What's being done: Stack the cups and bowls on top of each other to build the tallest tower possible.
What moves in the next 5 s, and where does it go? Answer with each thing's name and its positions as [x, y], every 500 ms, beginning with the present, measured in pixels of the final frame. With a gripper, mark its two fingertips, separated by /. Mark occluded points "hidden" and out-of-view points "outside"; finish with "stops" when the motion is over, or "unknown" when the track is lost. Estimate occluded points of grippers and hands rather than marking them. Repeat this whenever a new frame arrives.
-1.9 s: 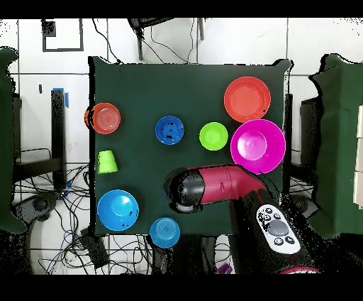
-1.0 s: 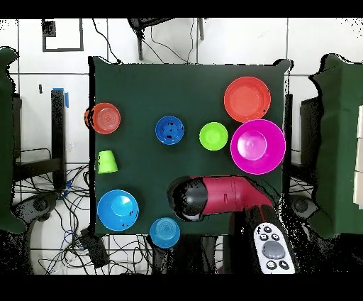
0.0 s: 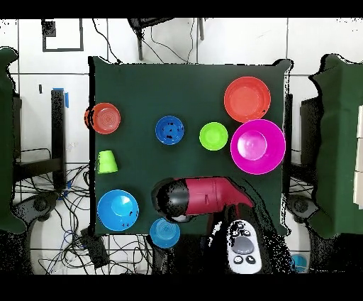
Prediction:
gripper: [185, 199]/[196, 202] [179, 195]/[189, 198] [172, 190]/[182, 194] [172, 187]/[181, 192] [176, 185]/[186, 190] [184, 179]/[194, 185] [197, 175]/[207, 181] [185, 174]/[195, 180] [182, 175]/[192, 181] [178, 177]/[188, 183] [170, 178]/[180, 183]

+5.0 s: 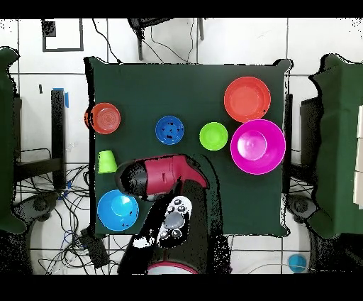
gripper: [172, 178]/[182, 183] [164, 178]/[174, 183] [164, 180]/[173, 184] [167, 179]/[177, 183] [161, 180]/[171, 185] [150, 171]/[161, 177] [147, 167]/[158, 173] [148, 143]/[159, 150] [162, 142]/[171, 150] [160, 154]/[170, 160] [150, 154]/[160, 160]

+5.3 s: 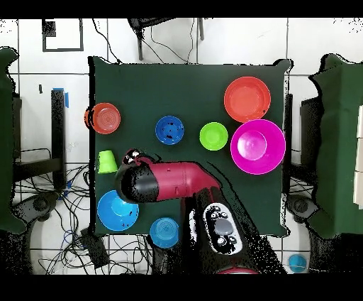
gripper: [137, 152]/[148, 157] [114, 153]/[126, 158] [114, 153]/[126, 157] [117, 158]/[130, 162] [117, 161]/[131, 166] [118, 161]/[131, 166] [128, 155]/[140, 160] [143, 166]/[154, 171] [149, 171]/[159, 175] [152, 167]/[163, 172] [147, 162]/[158, 168]

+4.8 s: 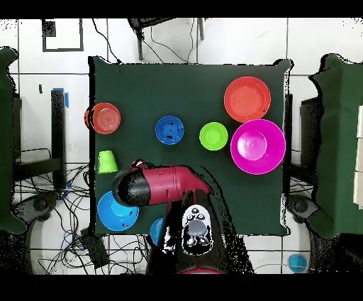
gripper: [150, 163]/[161, 168] [145, 163]/[157, 169] [137, 170]/[150, 176] [131, 179]/[145, 186] [129, 179]/[143, 187] [137, 185]/[150, 192] [145, 188]/[158, 193] [152, 192]/[163, 197] [162, 189]/[172, 194] [180, 175]/[191, 181] [182, 157]/[193, 164]

